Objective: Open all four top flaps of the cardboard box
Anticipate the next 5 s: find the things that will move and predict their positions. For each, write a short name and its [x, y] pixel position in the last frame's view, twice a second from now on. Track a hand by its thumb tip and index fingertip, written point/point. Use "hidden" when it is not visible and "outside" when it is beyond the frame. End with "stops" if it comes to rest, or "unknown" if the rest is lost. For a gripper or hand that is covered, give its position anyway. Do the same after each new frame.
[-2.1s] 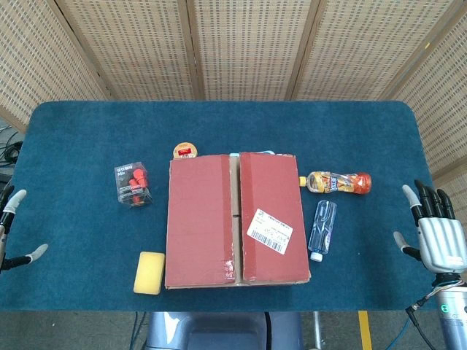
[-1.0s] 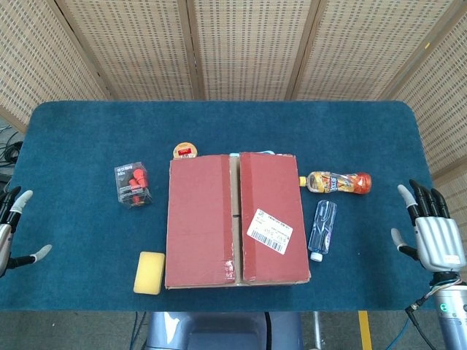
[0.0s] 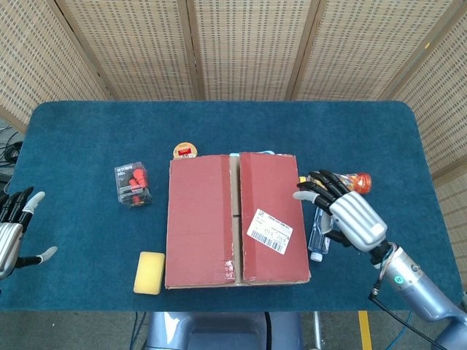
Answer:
left robot hand: [56, 248]/[44, 193] [62, 246]/[53, 191] [66, 246]/[59, 192] [66, 248]/[59, 194] [66, 249]/[60, 195] [67, 249]/[61, 194] [67, 248]/[61, 193] [66, 247]/[59, 191] [66, 246]/[59, 191] [68, 246]/[61, 190] [72, 243]/[68, 187]
right robot hand: [325, 214]/[295, 195] [271, 225]/[242, 218] [247, 230]/[222, 225] [251, 227]/[230, 221] [258, 225]/[238, 220] [264, 224]/[244, 219] [273, 217]/[254, 211] [287, 199]/[270, 194] [313, 179]/[296, 174] [345, 164]/[329, 158] [363, 165]/[342, 152]

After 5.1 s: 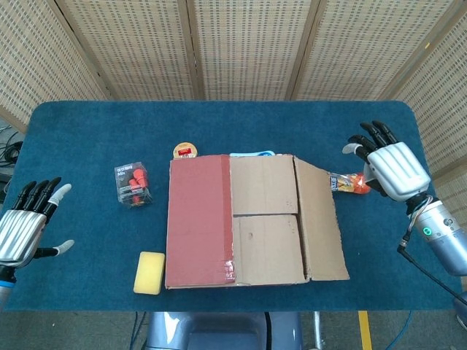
left robot hand: [73, 242]/[70, 186] [97, 233]/[107, 183] [131, 222]/[158, 190] [174, 221]/[206, 205] [211, 224]/[238, 217] [228, 226]/[248, 224] [223, 224]/[238, 224] [213, 219]/[229, 217] [197, 219]/[217, 216] [172, 221]/[194, 218] [133, 220]/[158, 214]
right robot hand: [366, 166]/[344, 151] [371, 182]/[353, 150] [376, 195]/[362, 161] [382, 201]/[369, 167] [387, 203]/[375, 169] [391, 203]/[379, 169] [391, 203]/[379, 170] [389, 202]/[377, 168] [387, 201]/[374, 167] [384, 200]/[371, 166] [380, 199]/[367, 165]

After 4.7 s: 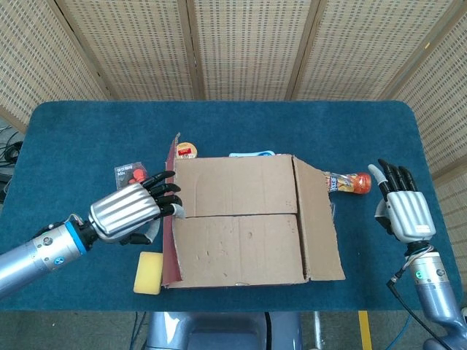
left robot hand: [159, 219]/[182, 216] [116, 220]/[142, 212] [125, 224]/[140, 199] [144, 224]/[155, 183] [179, 221]/[192, 173] [200, 219]/[213, 171] [207, 216]/[217, 169] [207, 216]/[216, 170] [205, 217]/[214, 170] [205, 214]/[214, 166] [204, 205]/[211, 154]
right robot hand: [382, 199]/[369, 166] [379, 199]/[366, 165] [379, 202]/[366, 168] [378, 204]/[365, 170] [378, 204]/[366, 171] [383, 205]/[371, 171] [388, 204]/[377, 171] [389, 204]/[377, 170] [390, 203]/[378, 170] [392, 203]/[381, 170] [393, 203]/[382, 169]

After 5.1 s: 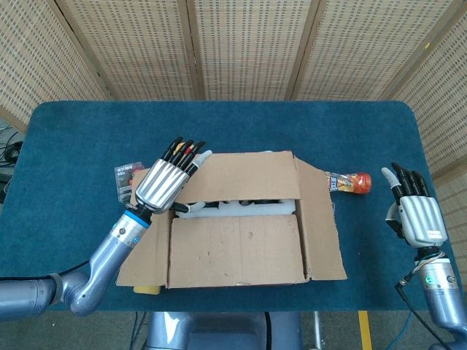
left robot hand: [204, 203]/[211, 152] [199, 177]/[204, 123] [193, 152]/[194, 98] [177, 135]/[172, 84] [177, 147]/[174, 98] [182, 182]/[182, 145] [184, 212]/[184, 186] [188, 230]/[190, 207] [193, 240]/[194, 216] [192, 241]/[198, 217] [186, 250]/[201, 230]
right robot hand: [393, 203]/[382, 168] [396, 203]/[385, 168] [398, 204]/[387, 169] [398, 204]/[387, 170] [394, 206]/[383, 171] [393, 208]/[382, 173] [393, 208]/[383, 173] [397, 209]/[387, 174] [400, 210]/[390, 174] [400, 209]/[389, 174] [396, 208]/[386, 173]

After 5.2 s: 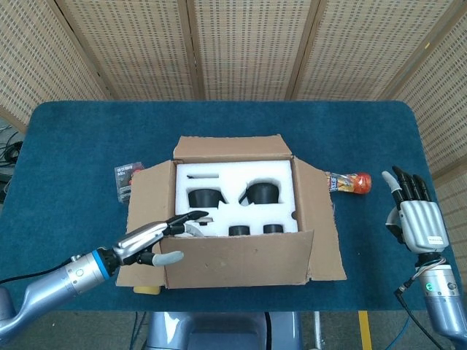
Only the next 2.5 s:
left robot hand: [182, 254]/[202, 237] [156, 286]/[191, 291] [143, 305]/[182, 317] [140, 285]/[174, 283] [117, 248]/[132, 222] [74, 227]/[70, 193]

